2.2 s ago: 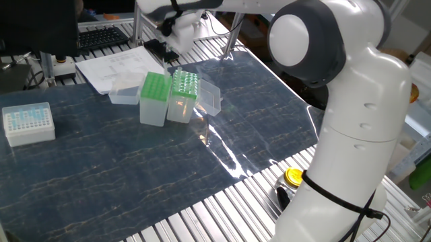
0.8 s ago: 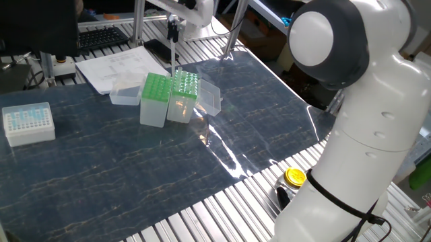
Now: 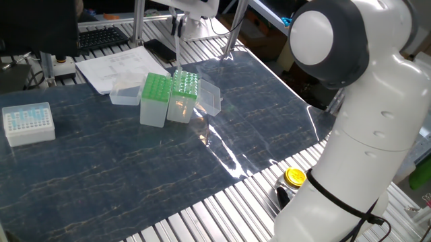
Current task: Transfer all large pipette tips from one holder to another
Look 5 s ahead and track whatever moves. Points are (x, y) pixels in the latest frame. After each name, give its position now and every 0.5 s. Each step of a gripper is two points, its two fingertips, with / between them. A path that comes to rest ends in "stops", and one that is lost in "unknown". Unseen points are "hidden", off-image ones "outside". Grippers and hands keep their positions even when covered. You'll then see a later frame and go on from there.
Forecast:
large clear pipette tip: (178, 54) (182, 52) (187, 49) (192, 49) (192, 54) (193, 57) (195, 60) (195, 63) (196, 67) (196, 70) (195, 78)
gripper: (178, 36)/(176, 35) (181, 33)/(179, 33) (186, 31)/(185, 31) (192, 32)/(190, 32) (193, 36)/(191, 36) (194, 41)/(192, 41) (196, 43)/(194, 43) (197, 45)/(195, 45) (197, 49)/(195, 49) (198, 54)/(197, 54) (197, 57)/(196, 57)

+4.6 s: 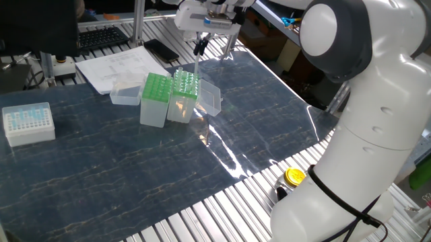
large clear pipette tip: (196, 71) (194, 79) (193, 88) (192, 91) stops
gripper: (198, 55)/(197, 54) (197, 57)/(196, 57) (197, 57)/(196, 57) (197, 57)/(196, 57) (207, 59)/(184, 57) (205, 60)/(181, 56) (200, 63)/(175, 55) (196, 64)/(172, 54) (192, 65)/(170, 53) (184, 66)/(166, 52) (180, 66)/(165, 51)

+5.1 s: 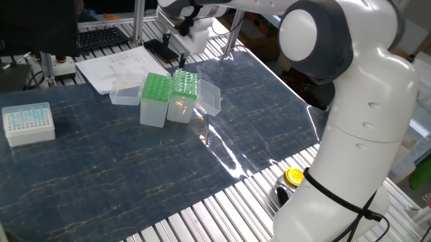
gripper: (179, 66)/(165, 51) (175, 68)/(165, 51) (171, 72)/(164, 55) (169, 75)/(163, 58) (168, 78)/(162, 61) (167, 81)/(162, 65) (168, 83)/(163, 66) stops

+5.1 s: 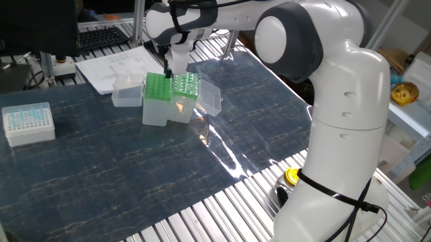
large clear pipette tip: (165, 91) (165, 91) (165, 85) (166, 76) (168, 69) (170, 58) (171, 54) (175, 51) (179, 48) (184, 46) (189, 44)
gripper: (170, 84)/(163, 68) (168, 78)/(165, 73) (167, 70)/(166, 69) (168, 61)/(167, 60) (171, 52)/(170, 51) (174, 42)/(172, 40) (177, 35)/(175, 34) (179, 32)/(177, 31) (183, 30)/(181, 29) (189, 28)/(187, 27) (194, 27)/(192, 27)

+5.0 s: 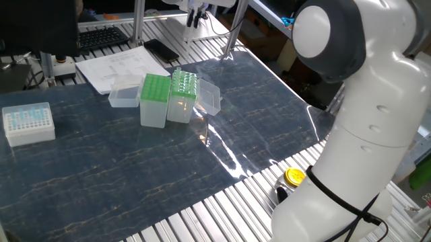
large clear pipette tip: (189, 44) (195, 45) (195, 51) (196, 55) (197, 57) (198, 58) (198, 61) (197, 63) (196, 66) (195, 67) (194, 74)
gripper: (193, 27)/(191, 27) (200, 28)/(198, 28) (201, 33)/(200, 33) (201, 39)/(199, 39) (202, 40)/(201, 40) (204, 42)/(202, 42) (204, 44)/(202, 44) (204, 47)/(202, 46) (202, 50)/(200, 50) stops

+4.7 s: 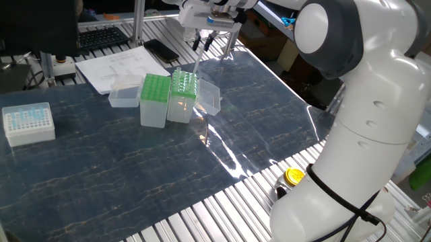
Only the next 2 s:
large clear pipette tip: (195, 68) (193, 77) (191, 87) stops
gripper: (201, 51)/(199, 50) (201, 51)/(199, 50) (210, 52)/(188, 50) (205, 56)/(182, 55) (208, 59)/(184, 58)

